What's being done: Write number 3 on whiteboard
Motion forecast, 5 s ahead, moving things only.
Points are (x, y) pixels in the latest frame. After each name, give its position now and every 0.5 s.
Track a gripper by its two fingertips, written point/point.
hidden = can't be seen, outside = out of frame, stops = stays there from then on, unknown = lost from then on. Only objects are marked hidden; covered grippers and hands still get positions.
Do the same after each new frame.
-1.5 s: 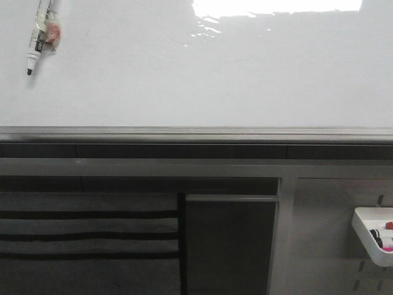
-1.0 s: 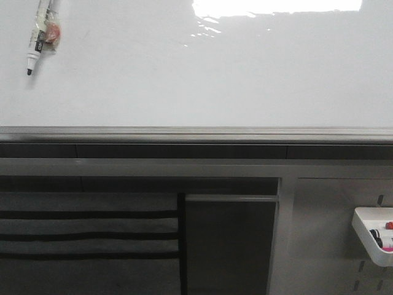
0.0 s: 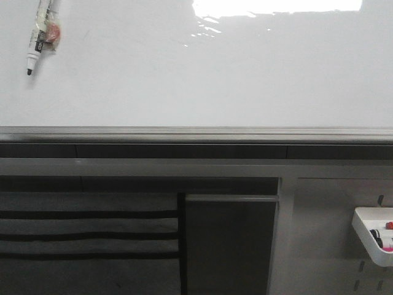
whiteboard marker with taped red magnet: (42, 26) (42, 26) (42, 26) (42, 26) (42, 26) (42, 26) (42, 26) (42, 26) (41, 26) (47, 26) (81, 20)
left gripper: outside outside outside outside outside outside outside (60, 57)/(1, 47) (53, 58)/(13, 50) (47, 61)/(36, 55) (69, 72)/(68, 60)

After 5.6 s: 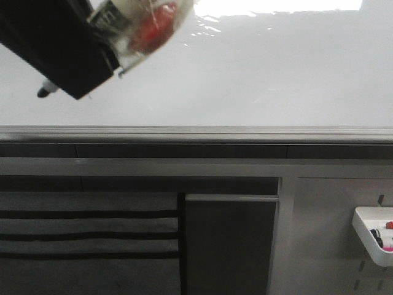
whiteboard marker with taped red magnet: (123, 14) (132, 30) (135, 34) (137, 35) (139, 35) (305, 26) (334, 20) (270, 18) (234, 22) (242, 37) (214, 42)
left gripper: (95, 86)/(106, 66) (98, 105)/(109, 86) (93, 111)/(106, 83) (86, 113)/(103, 74) (80, 116)/(99, 65) outside outside outside outside outside outside
right gripper: outside (208, 4)/(195, 0) (202, 10)/(190, 2) (196, 18)/(183, 6) (189, 26)/(177, 9) outside outside outside (256, 17)/(242, 15) (264, 32)/(247, 29) (242, 36)/(227, 34)

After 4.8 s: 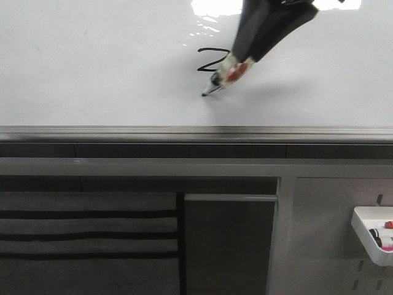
whiteboard marker with taped red magnet: (234, 61) (184, 14) (182, 2) (181, 2) (119, 9) (39, 22) (48, 35) (54, 44) stops
left gripper: outside outside (158, 49)/(165, 23) (167, 41)/(166, 24) (114, 43)/(107, 34) (42, 51)/(29, 48) (53, 63)/(39, 59) (60, 71)/(45, 67) (50, 52)/(20, 52) outside outside
right gripper: (254, 57)/(239, 56) (223, 4)/(210, 0) outside outside outside outside outside outside outside outside outside

